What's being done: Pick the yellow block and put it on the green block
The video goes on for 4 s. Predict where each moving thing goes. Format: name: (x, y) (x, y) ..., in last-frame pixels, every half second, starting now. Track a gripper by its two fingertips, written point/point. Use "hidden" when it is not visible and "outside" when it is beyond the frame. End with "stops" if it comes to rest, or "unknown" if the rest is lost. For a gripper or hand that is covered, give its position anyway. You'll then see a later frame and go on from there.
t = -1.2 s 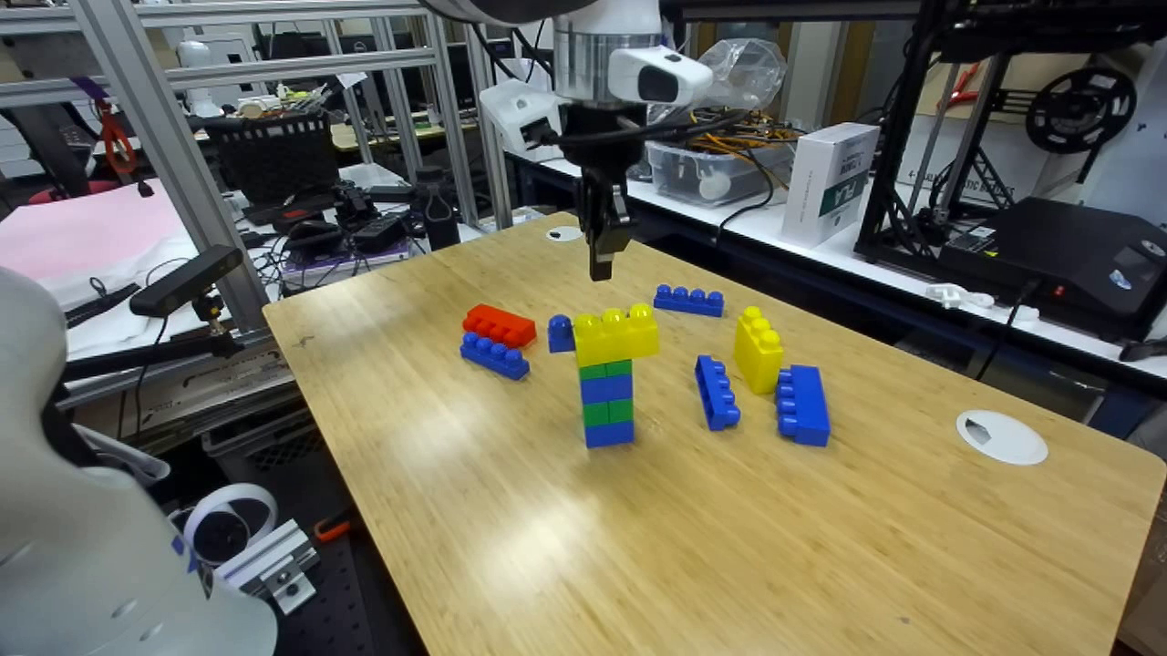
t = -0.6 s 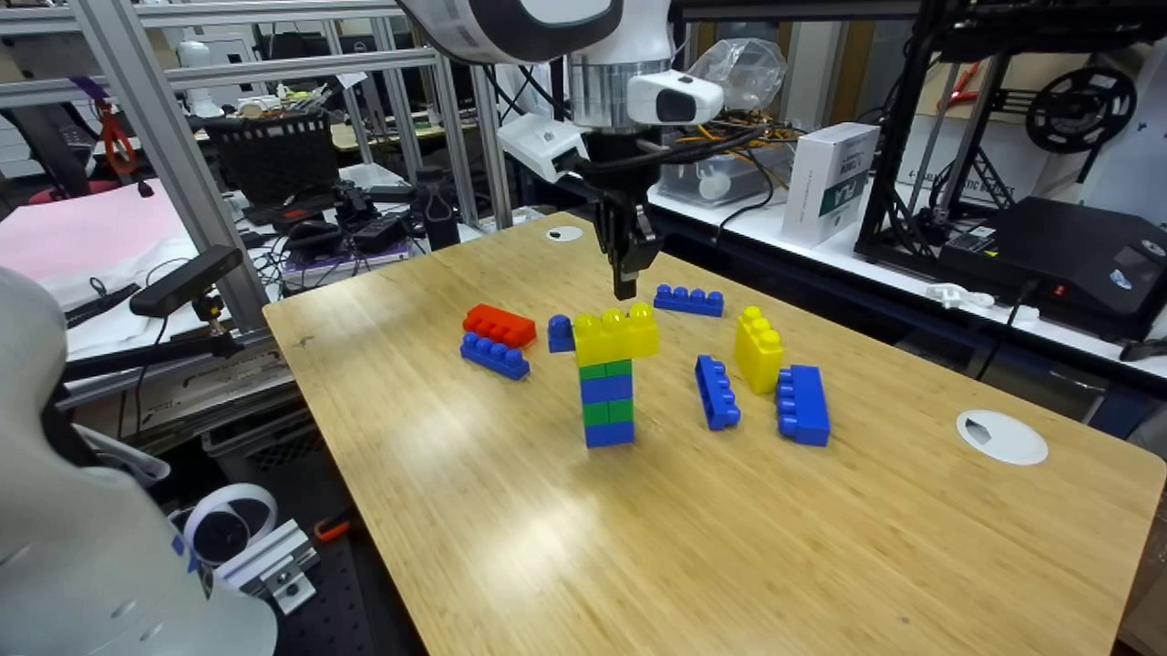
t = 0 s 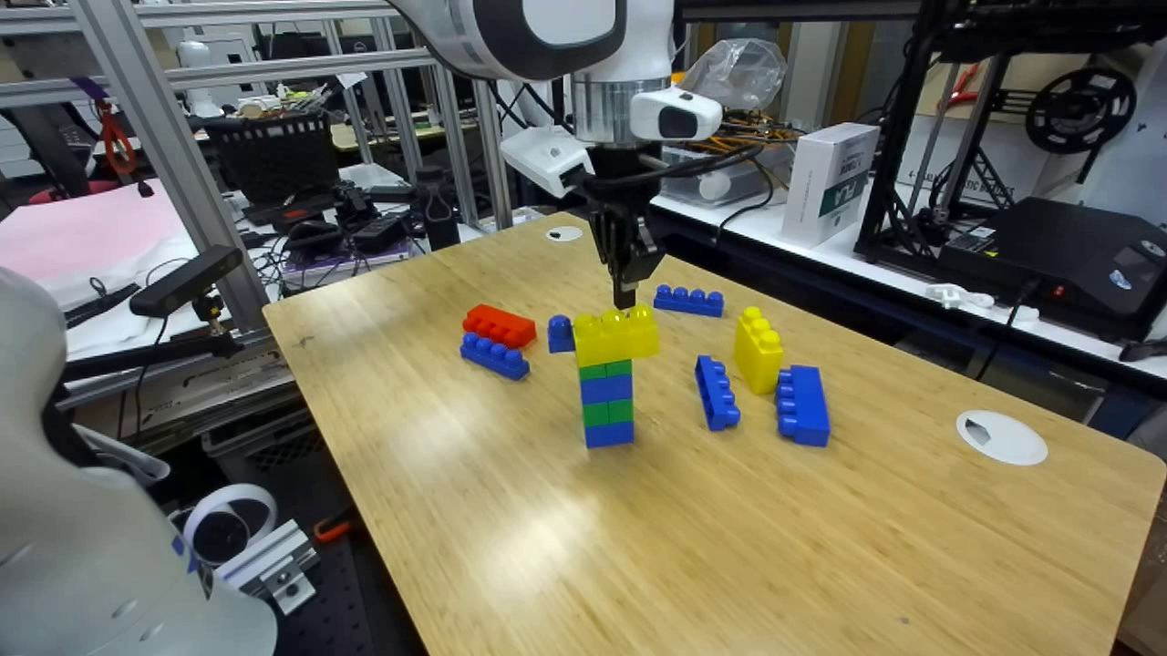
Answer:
gripper: (627, 306)/(627, 305) (622, 313)/(622, 312) (621, 313)/(621, 313) (622, 305)/(621, 305) (626, 262)/(626, 262) (627, 244)/(626, 243) (623, 250)/(602, 237) (620, 248)/(581, 225) (620, 248)/(580, 224)

